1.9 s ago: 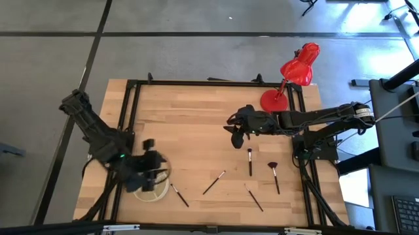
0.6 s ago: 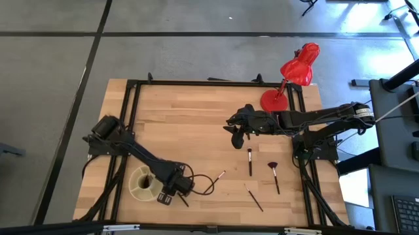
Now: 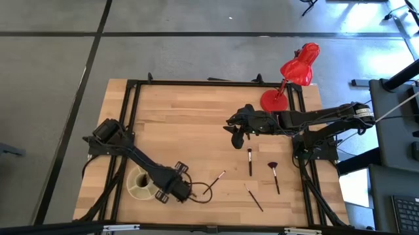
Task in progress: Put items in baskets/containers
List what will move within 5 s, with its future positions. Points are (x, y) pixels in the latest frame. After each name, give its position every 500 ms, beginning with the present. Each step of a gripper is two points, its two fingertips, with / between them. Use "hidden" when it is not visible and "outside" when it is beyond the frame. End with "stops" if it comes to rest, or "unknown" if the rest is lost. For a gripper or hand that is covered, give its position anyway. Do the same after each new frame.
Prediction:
small black makeup brush: hidden (189, 175) (188, 174) (191, 167) (194, 160) (193, 155) (189, 138) (187, 134) (186, 135) stops
robot's left gripper: (177, 182)/(176, 182) (181, 161)/(180, 161) (180, 160)/(180, 161) (185, 154)/(184, 154) (188, 147)/(188, 147) (189, 144)/(188, 144) (180, 142)/(181, 151) (162, 139)/(165, 148) (170, 136)/(174, 144) (187, 132)/(189, 140) (188, 135)/(188, 136)
robot's right gripper: (223, 127)/(226, 121) (223, 127)/(226, 121) (205, 154)/(203, 148) (195, 163)/(192, 158) (195, 166)/(191, 161) (192, 161)/(191, 161) (184, 138)/(184, 136) (182, 139)/(182, 138) (182, 137)/(182, 135) (182, 143)/(181, 141) (182, 143)/(181, 141)

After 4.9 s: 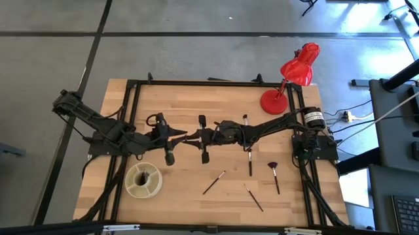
small black makeup brush: (185, 137) (185, 137) (156, 163) (141, 170) (130, 176) (134, 171) (141, 175) stops
robot's left gripper: (188, 133)/(189, 136) (186, 137)/(186, 137) (156, 157)/(156, 157) (133, 175)/(133, 175) (130, 169)/(130, 169) (132, 165)/(132, 165) (143, 163)/(144, 167) (173, 141)/(176, 148) (221, 164)/(222, 170) (228, 171)/(229, 177) (220, 167)/(220, 169)
robot's right gripper: (182, 143)/(181, 141) (181, 139)/(182, 136) (186, 131)/(188, 122) (187, 132)/(189, 123) (187, 132)/(189, 123) (187, 133)/(189, 125) (192, 140)/(193, 132) (220, 141)/(223, 132) (246, 153)/(250, 146) (253, 152)/(259, 145) (253, 151)/(259, 145)

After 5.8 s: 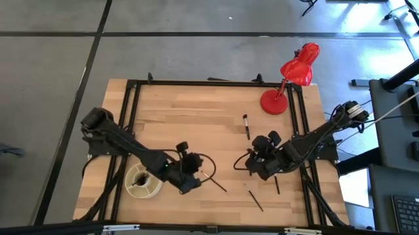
thin black makeup brush: (214, 181) (215, 181) (215, 179) (215, 179) (218, 179) (197, 174) (172, 180) (166, 176) (171, 163) (164, 162) (148, 175)
robot's left gripper: (203, 159)/(203, 160) (203, 177)/(202, 181) (209, 164)/(207, 171) (210, 160)/(208, 165) (208, 164)/(207, 166) (187, 159)/(187, 159) (157, 159)/(157, 159) (149, 158)/(149, 158) (170, 143)/(170, 143) (164, 140)/(164, 140) (147, 156)/(146, 156)
robot's right gripper: (247, 150)/(253, 143) (242, 152)/(248, 146) (243, 152)/(248, 145) (242, 152)/(247, 145) (243, 152)/(247, 144) (243, 152)/(247, 144) (230, 152)/(234, 145) (223, 160)/(227, 153) (220, 157)/(224, 150) (219, 151)/(224, 145) (219, 145)/(225, 140)

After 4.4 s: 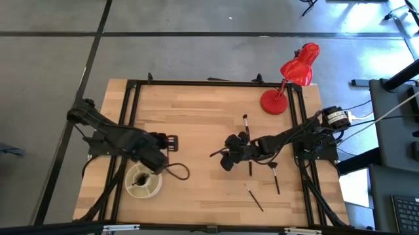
thin black makeup brush: (168, 159) (151, 173) (142, 179) (141, 176) stops
angled black and silver brush: (247, 127) (247, 127) (247, 127) (247, 127) (247, 127) (247, 127) (247, 127) (247, 127) (243, 127) (226, 130) (209, 133)
robot's left gripper: (167, 137)/(167, 137) (149, 153)/(149, 153) (146, 157)/(146, 157) (147, 157)/(147, 157) (144, 163)/(143, 162) (149, 155)/(146, 159) (172, 133)/(173, 137) (196, 138)/(196, 140) (195, 136)/(196, 139) (191, 135)/(192, 137) (175, 143)/(174, 144)
robot's right gripper: (220, 152)/(224, 146) (219, 146)/(225, 141) (218, 143)/(224, 138) (218, 143)/(224, 139) (218, 144)/(224, 139) (218, 143)/(223, 137) (237, 128)/(244, 125) (242, 116)/(250, 113) (242, 118)/(247, 116) (235, 116)/(235, 116) (206, 119)/(206, 118)

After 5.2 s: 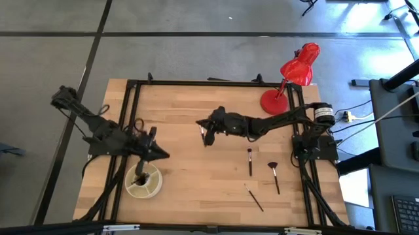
angled black and silver brush: (202, 134) (175, 145) (155, 155) (142, 165) (142, 174) (142, 179) stops
flat black and silver brush: (250, 162) (250, 162) (250, 162) (250, 162) (250, 162) (250, 162) (250, 162) (250, 162) (250, 163) (248, 163) (228, 162)
robot's left gripper: (170, 155)/(170, 156) (165, 158)/(165, 158) (150, 173)/(149, 173) (148, 174)/(148, 174) (149, 175)/(148, 175) (149, 176)/(149, 176) (148, 176)/(148, 176) (148, 176)/(148, 177) (149, 174)/(149, 174) (150, 171)/(150, 171) (151, 170)/(151, 170)
robot's right gripper: (197, 122)/(198, 122) (176, 134)/(176, 133) (149, 145)/(149, 145) (141, 156)/(141, 156) (139, 170)/(139, 164) (146, 167)/(148, 160) (208, 154)/(212, 149) (233, 146)/(237, 142) (249, 149)/(254, 146) (243, 154)/(251, 151) (235, 152)/(235, 152)

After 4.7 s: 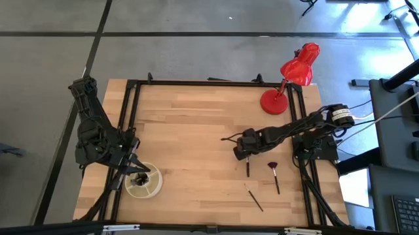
flat black and silver brush: (247, 163) (215, 161) (178, 150) (149, 158) (145, 168) (141, 177) stops
robot's left gripper: (150, 171)/(150, 171) (151, 170)/(151, 170) (154, 150)/(154, 150) (153, 140)/(153, 140) (152, 136)/(152, 136) (152, 137)/(152, 137) (153, 141)/(153, 141) (154, 145)/(154, 145) (153, 143)/(153, 143) stops
robot's right gripper: (245, 153)/(249, 151) (213, 146)/(213, 146) (176, 140)/(176, 139) (145, 151)/(145, 151) (141, 163)/(141, 160) (143, 168)/(144, 159) (213, 154)/(216, 148) (252, 159)/(256, 154) (270, 165)/(277, 161) (268, 172)/(278, 167) (268, 167)/(269, 167)

